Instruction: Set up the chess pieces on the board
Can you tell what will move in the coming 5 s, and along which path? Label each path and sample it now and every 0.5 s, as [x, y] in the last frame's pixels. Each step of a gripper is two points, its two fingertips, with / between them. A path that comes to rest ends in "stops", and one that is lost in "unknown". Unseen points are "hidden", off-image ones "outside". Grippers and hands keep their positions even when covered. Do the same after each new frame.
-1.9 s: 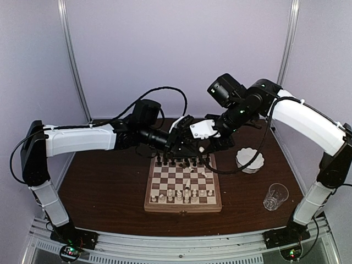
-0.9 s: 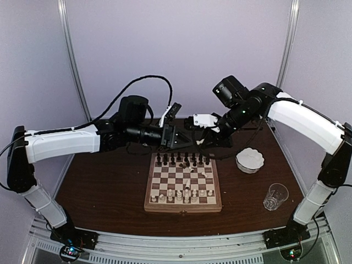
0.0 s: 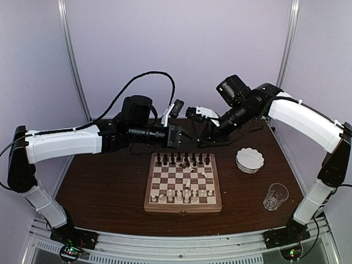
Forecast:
white chess rook: [198, 140] [201, 143] hidden hidden hidden hidden [212, 197] stops
robot's left gripper: [195, 140]/[196, 140] [197, 143]/[199, 144] [217, 182]/[219, 184] [212, 192]/[213, 194] [210, 196]/[211, 198] [210, 198]/[211, 200] [210, 196]/[212, 201] [212, 179]/[216, 184] [174, 157]/[181, 161] [160, 151]/[168, 154] [161, 152]/[169, 154]
robot's right gripper: [198, 147]/[198, 144] [222, 142]/[223, 136] [251, 151]/[255, 147] [251, 149]/[255, 144] [251, 149]/[254, 143] [250, 149]/[254, 144] [250, 149]/[254, 144] [249, 150]/[253, 145] [220, 172]/[222, 165] [206, 178]/[209, 171] [204, 176]/[205, 173]

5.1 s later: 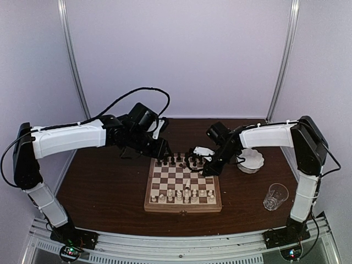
white chess pawn: [204, 174] [201, 167] [200, 166] [199, 165] [200, 160] [200, 146] [200, 142] [189, 150] [181, 157] hidden hidden
robot's left gripper: [163, 153]/[171, 154] [179, 163]/[186, 161] [193, 164]/[199, 161] [198, 164]/[201, 162] [200, 159]/[202, 158] [198, 142]/[199, 141] [197, 140]/[198, 139] [187, 146]/[196, 137] [124, 141]/[143, 138] [106, 155]/[127, 153] [106, 157]/[126, 155]
robot's right gripper: [204, 175]/[205, 173] [203, 169]/[203, 167] [201, 169]/[202, 167] [201, 167]/[201, 165] [203, 161]/[204, 156] [204, 149]/[205, 150] [202, 141]/[201, 143] [198, 138]/[199, 138] [178, 175]/[178, 173] [166, 185]/[166, 183] [166, 186]/[165, 184]

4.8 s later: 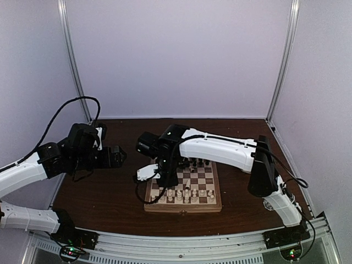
robot's left gripper: [105, 157]/[126, 155] [106, 157]/[126, 155] [106, 157]/[126, 156] [106, 159]/[127, 158] [107, 160]/[127, 159] [107, 161]/[128, 159] [107, 161]/[128, 160] [111, 162]/[131, 161] [118, 157]/[137, 157] stops
robot's right gripper: [165, 185]/[165, 183] [166, 187]/[166, 184] [166, 189]/[165, 187] [166, 192]/[165, 190] [166, 194]/[165, 190] [164, 193]/[163, 190] [164, 193]/[163, 188] [161, 184]/[161, 179] [198, 156]/[200, 151] [193, 167]/[197, 162] [190, 169]/[194, 164]

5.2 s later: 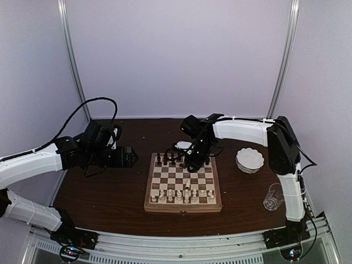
white chess pawn: [191, 169] [190, 168] [188, 167] [184, 165] [181, 164] [181, 164] [179, 163] [164, 165] [153, 176] [153, 184] hidden
robot's left gripper: [119, 159]/[137, 158] [119, 159]/[137, 158] [121, 160]/[139, 159] [152, 160]/[163, 156] [173, 164]/[178, 159] [181, 164]/[183, 160] [182, 163]/[183, 162] [160, 154]/[162, 154] [153, 176]/[155, 177] [154, 183]/[156, 184] [157, 186]/[158, 187]
robot's right gripper: [190, 171]/[194, 167] [191, 172]/[194, 169] [192, 173]/[194, 171] [185, 165]/[186, 163] [184, 168]/[184, 167] [183, 168]/[184, 166] [184, 169]/[185, 166] [212, 168]/[213, 162] [220, 168]/[222, 162] stops

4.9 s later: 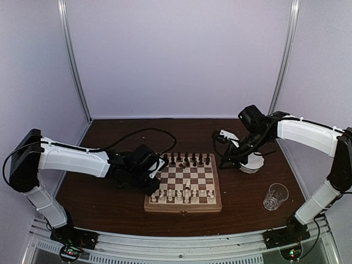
robot's left gripper: [156, 186]/[158, 187] [158, 187]/[159, 188] [155, 187]/[157, 188] [154, 187]/[156, 189] [152, 183]/[158, 187] [154, 161]/[163, 165] [143, 164]/[153, 166] [144, 165]/[154, 167] [144, 165]/[153, 166] [143, 165]/[153, 167] [148, 169]/[158, 171]
robot's right gripper: [220, 168]/[222, 162] [220, 168]/[221, 162] [218, 167]/[220, 161] [218, 168]/[219, 162] [217, 167]/[219, 161] [200, 170]/[201, 165] [192, 182]/[192, 174] [195, 183]/[192, 175] [192, 187]/[188, 179] [189, 185]/[186, 180] [190, 183]/[189, 181]

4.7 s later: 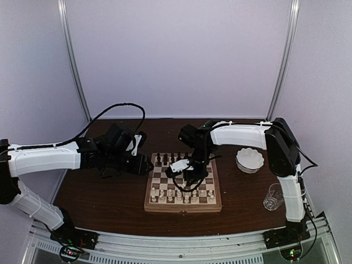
white chess knight: [186, 184] [186, 180] [184, 166] [184, 164] [183, 162] [183, 160] [182, 156] [183, 150] [183, 148] [186, 148] [190, 148]
robot's left gripper: [143, 166]/[153, 167] [152, 169]/[161, 171] [167, 170]/[175, 170] [177, 169]/[182, 167] [182, 167]/[184, 166] [182, 166]/[184, 165] [181, 164]/[182, 163] [181, 154]/[182, 153] [181, 153]/[182, 152] [181, 152]/[182, 151] [169, 155]/[179, 156]
robot's right gripper: [189, 185]/[187, 181] [190, 182]/[189, 180] [189, 168]/[189, 165] [188, 166]/[188, 164] [187, 164]/[187, 162] [187, 165]/[187, 162] [193, 152]/[193, 148] [189, 143]/[188, 147] [183, 142]/[182, 147] [183, 145]/[182, 148] [186, 146]/[186, 147]

